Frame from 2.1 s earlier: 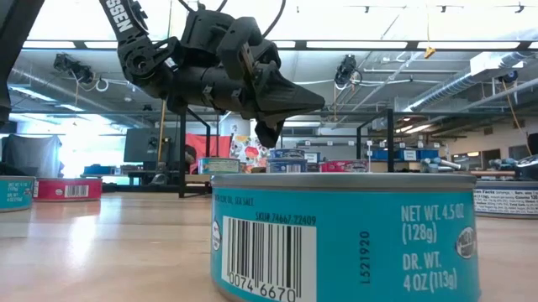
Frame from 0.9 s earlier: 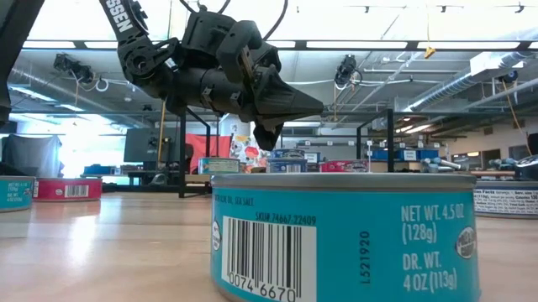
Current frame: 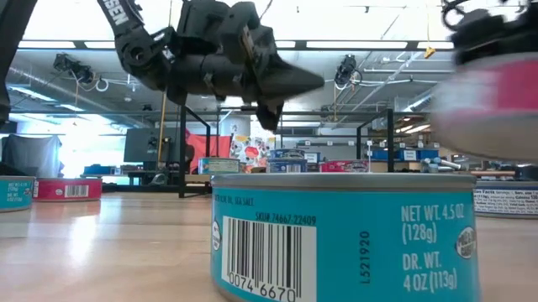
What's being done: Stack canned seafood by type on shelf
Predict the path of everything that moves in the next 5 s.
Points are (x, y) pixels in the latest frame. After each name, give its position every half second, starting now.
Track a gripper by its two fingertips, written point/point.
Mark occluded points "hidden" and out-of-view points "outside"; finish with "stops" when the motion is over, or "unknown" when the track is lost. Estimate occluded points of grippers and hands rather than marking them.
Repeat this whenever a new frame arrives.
pink seafood can: (504, 107) (354, 68) (304, 62) (326, 87) (333, 114) (330, 139) (332, 146) (333, 151) (335, 153) stops
robot's left gripper: (324, 80)/(324, 80) (291, 13)/(291, 12) outside outside stops
robot's right gripper: (536, 126)/(536, 127) (352, 87)/(352, 87) (310, 59)/(311, 59) (346, 87)/(346, 87) (345, 105)/(345, 105) (333, 126)/(333, 126) (337, 139)/(337, 139) (333, 139)/(333, 139) (335, 140)/(335, 140) (339, 146)/(339, 146) (335, 146)/(337, 147)

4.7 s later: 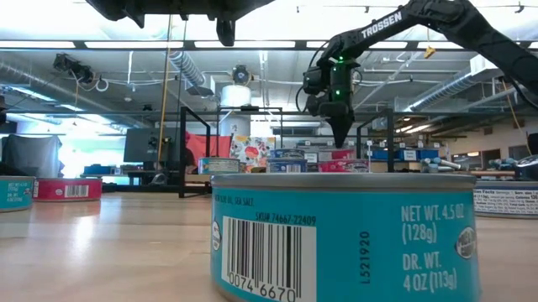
robot's left gripper: outside outside outside outside outside (163, 30)/(162, 29) (86, 26)/(85, 25) outside (57, 76)/(57, 76) outside (0, 183)/(0, 183)
robot's right gripper: (338, 146)/(338, 147) (332, 140)/(334, 141) (336, 152)/(336, 152) (336, 154)/(336, 154) (318, 121)/(318, 121) (272, 56)/(272, 56) (217, 30)/(217, 30) (184, 46)/(184, 46) (256, 55)/(256, 55) (303, 62)/(303, 62) (304, 64)/(304, 64)

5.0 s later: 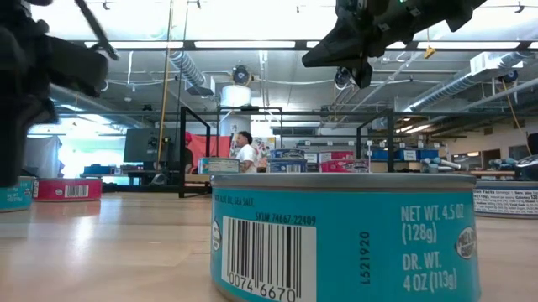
teal seafood can: (2, 194) (2, 194) (9, 195) (17, 197) (106, 195) (125, 195) (130, 195) (207, 198) hidden hidden hidden
robot's left gripper: (5, 185)/(5, 185) (120, 176)/(120, 176) (4, 170)/(4, 170) outside (131, 176)/(131, 176) (141, 130)/(141, 130) (97, 166)/(97, 166) (147, 190)/(147, 190) (230, 192)/(230, 192) (281, 166)/(281, 166) (309, 179)/(309, 179)
robot's right gripper: (304, 63)/(304, 64) (303, 60)/(303, 60) (305, 50)/(305, 53) (305, 51)/(305, 52) (305, 52)/(305, 53) (305, 53)/(305, 54) (310, 64)/(310, 65) (319, 76)/(319, 77) (332, 68)/(332, 69) (365, 96)/(365, 98) (374, 197)/(373, 197)

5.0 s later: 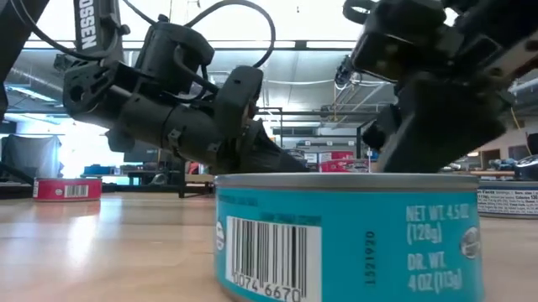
teal seafood can: hidden hidden hidden hidden (304, 179) (303, 164) (298, 169) stops
robot's left gripper: (308, 177)/(308, 177) (307, 184)/(307, 184) (292, 203)/(292, 203) (294, 197)/(294, 197) (300, 192)/(300, 192) (297, 198)/(297, 198) (293, 205)/(293, 205) (287, 194)/(287, 194) (257, 112)/(257, 112) (254, 77)/(255, 60) (261, 63)/(261, 35)
robot's right gripper: (377, 195)/(376, 195) (335, 180)/(334, 181) (335, 179)/(334, 180) (334, 228)/(334, 228) (302, 161)/(302, 161) (293, 124)/(293, 125) (286, 130)/(286, 130) (288, 130)/(288, 131) (288, 129)/(288, 130) (285, 127)/(285, 129) (280, 113)/(281, 115)

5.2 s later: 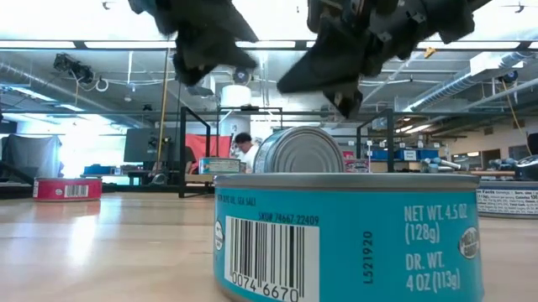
robot's left gripper: (254, 66)/(256, 43) (259, 103)/(273, 64) (260, 127)/(284, 92) (262, 131)/(291, 96) (272, 148)/(291, 134) (280, 148)/(300, 133) (283, 146)/(295, 137) (282, 108)/(288, 104) (300, 93)/(300, 93) (259, 144)/(259, 144) (242, 176)/(242, 176)
robot's right gripper: (280, 92)/(280, 93) (359, 55)/(359, 56) (406, 67)/(405, 68) (415, 78)/(415, 79) (408, 77)/(408, 78) (405, 78)/(405, 79) (401, 81)/(401, 81) (402, 81)/(402, 81) (407, 77)/(407, 77) (404, 50)/(404, 52) (401, 53)/(401, 54)

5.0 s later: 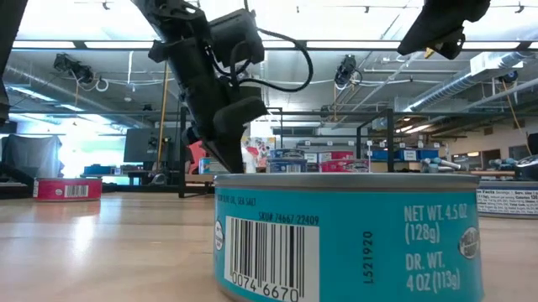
teal seafood can: hidden hidden hidden hidden hidden hidden hidden (303, 186) (298, 169) stops
robot's left gripper: (241, 176)/(241, 176) (263, 169)/(263, 168) (251, 167)/(251, 167) (282, 185)/(282, 184) (338, 104)/(338, 104) (295, 147)/(295, 147) (286, 185)/(286, 185) (296, 192)/(296, 192) (296, 192)/(296, 192) (299, 171)/(299, 171) (285, 98)/(285, 96)
robot's right gripper: (401, 53)/(401, 54) (401, 53)/(401, 54) (400, 52)/(400, 53) (400, 52)/(400, 53) (396, 61)/(395, 62) (356, 114)/(356, 115) (336, 208)/(336, 208) (315, 178)/(315, 178) (297, 133)/(297, 133) stops

